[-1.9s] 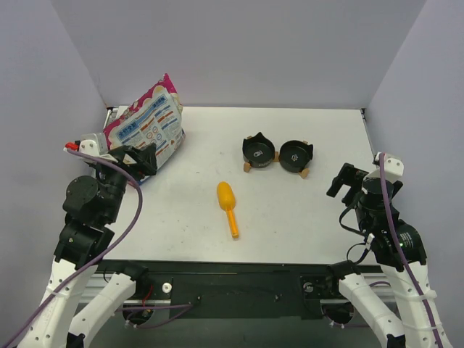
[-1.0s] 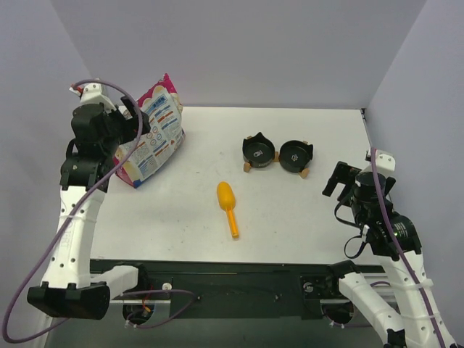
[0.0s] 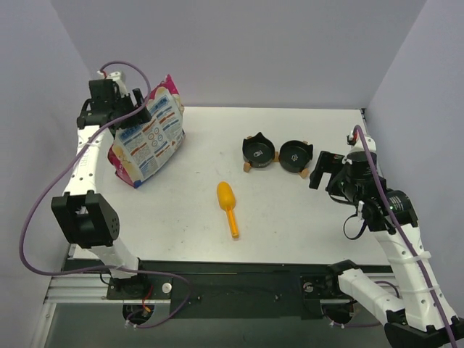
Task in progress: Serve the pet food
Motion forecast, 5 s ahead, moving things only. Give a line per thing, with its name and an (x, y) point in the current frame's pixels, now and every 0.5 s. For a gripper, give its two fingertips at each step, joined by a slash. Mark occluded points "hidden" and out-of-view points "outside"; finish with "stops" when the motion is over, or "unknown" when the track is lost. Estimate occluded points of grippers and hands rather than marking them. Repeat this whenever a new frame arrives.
colorful pet food bag: (148, 135) (152, 137) (152, 138) (156, 149) (170, 167) (177, 174) stops
robot's left gripper: (131, 123)/(151, 117) (137, 121)/(159, 117) (143, 123)/(143, 123) (149, 136)/(149, 136) (169, 153)/(169, 153) (177, 159)/(180, 157) (146, 127)/(154, 120) (133, 133)/(145, 127) (144, 147)/(158, 141) (154, 148)/(165, 143) (162, 148)/(169, 146)
robot's right gripper: (311, 176)/(339, 181) (314, 178)/(343, 183) (282, 178)/(307, 179) (247, 183)/(269, 183) (216, 164)/(237, 169) (199, 154)/(218, 158) (190, 140)/(210, 147) (167, 144)/(180, 147) (172, 149)/(172, 149) (173, 150)/(173, 150) (175, 151)/(175, 151)

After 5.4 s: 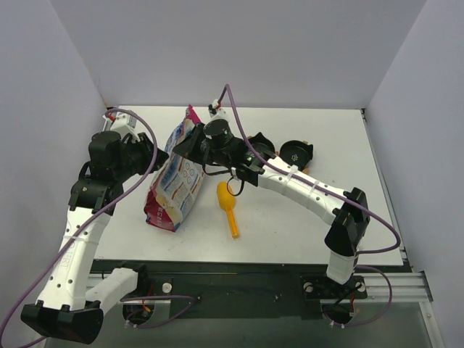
robot's left gripper: (162, 156)/(168, 154) (158, 160)/(171, 157) (161, 155)/(170, 152) (157, 145)/(169, 142) (167, 143)/(174, 141) (166, 142)/(170, 141) (162, 142)/(178, 138) (168, 140)/(179, 138) (168, 133)/(180, 129) (173, 128)/(182, 125) (179, 123)/(180, 123)
robot's right gripper: (174, 150)/(174, 150) (175, 151)/(175, 151) (172, 150)/(172, 150) (171, 150)/(171, 150) (171, 150)/(171, 150) (173, 151)/(173, 151) (174, 153)/(174, 153) (175, 154)/(175, 154) (175, 154)/(175, 154) (175, 154)/(175, 154) (190, 145)/(196, 147)

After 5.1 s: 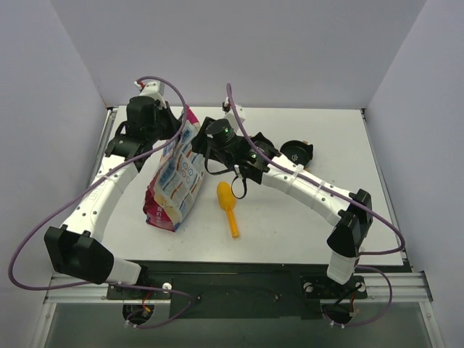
robot's left gripper: (180, 124)/(180, 124) (182, 126)/(182, 125) (178, 126)/(178, 126) (178, 128)/(179, 128) (173, 134)/(175, 134) (169, 137)/(173, 137) (162, 135)/(162, 135) (160, 131)/(161, 131) (155, 149)/(179, 146) (171, 150)/(181, 149) (161, 145)/(161, 145)
robot's right gripper: (193, 142)/(203, 145) (189, 128)/(202, 132) (181, 135)/(193, 138) (182, 144)/(187, 145) (185, 150)/(185, 150) (184, 149)/(184, 149) (192, 152)/(192, 152) (195, 152)/(195, 152) stops

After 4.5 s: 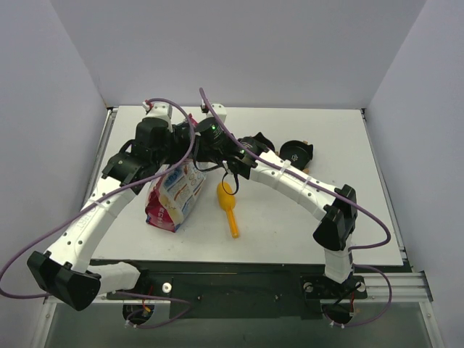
robot's left gripper: (171, 149)/(180, 149) (160, 145)/(160, 145) (154, 145)/(155, 145) (149, 153)/(157, 152) (165, 153)/(165, 153) (155, 154)/(155, 154) (147, 152)/(147, 152) (143, 148)/(143, 148) (151, 150)/(151, 150) (148, 150)/(149, 150) (147, 146)/(147, 146)
robot's right gripper: (192, 150)/(192, 150) (195, 148)/(195, 148) (196, 151)/(196, 151) (196, 151)/(196, 151) (182, 139)/(188, 139) (189, 158)/(189, 158) (195, 160)/(195, 160) (218, 146)/(218, 146) (190, 157)/(208, 158) (193, 156)/(193, 156) (200, 157)/(200, 157)

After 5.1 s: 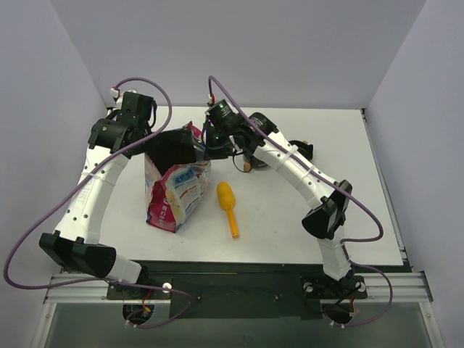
colorful pet food bag: (175, 175) (173, 176) (173, 177) (150, 179) (155, 181) stops
robot's left gripper: (143, 146)/(143, 146) (137, 146)/(137, 146) (137, 144)/(137, 144) (120, 141)/(120, 141) (139, 154)/(139, 154) (147, 156)/(147, 156) (140, 158)/(141, 158) (148, 159)/(148, 159) stops
robot's right gripper: (206, 157)/(206, 157) (231, 114)/(244, 124) (261, 119)/(277, 141) (220, 166)/(245, 171) (190, 160)/(215, 165) (194, 165)/(195, 166) (192, 167)/(192, 167) (232, 189)/(256, 182) (230, 225)/(237, 220) (227, 220)/(230, 218) (232, 220)/(234, 219)

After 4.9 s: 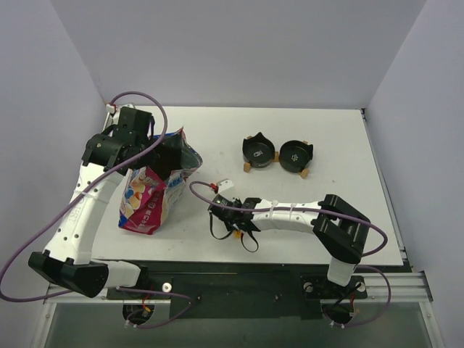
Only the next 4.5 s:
colorful pet food bag: (157, 181) (157, 181) (158, 181) (158, 181) (158, 181) (159, 182) (159, 183) (159, 186) (159, 186) (163, 187)
orange plastic scoop: (229, 206) (228, 196) (233, 194) (241, 194) (244, 194) (244, 194) (244, 194) (246, 194) (256, 194) (263, 193)
robot's left gripper: (148, 160)/(148, 160) (149, 160)/(149, 160) (151, 161)/(151, 161) (152, 161)/(152, 161) (152, 161)/(152, 161) (153, 162)/(153, 162) (155, 165)/(155, 165) (154, 169)/(154, 169) (155, 169)/(155, 169) (165, 172)/(165, 172)
robot's right gripper: (232, 221)/(235, 220) (231, 211)/(233, 211) (235, 209)/(236, 210) (243, 211)/(244, 211) (254, 214)/(260, 215) (245, 221)/(262, 219) (227, 203)/(245, 201) (235, 209)/(246, 208) (254, 204)/(257, 204) (270, 211)/(273, 210)

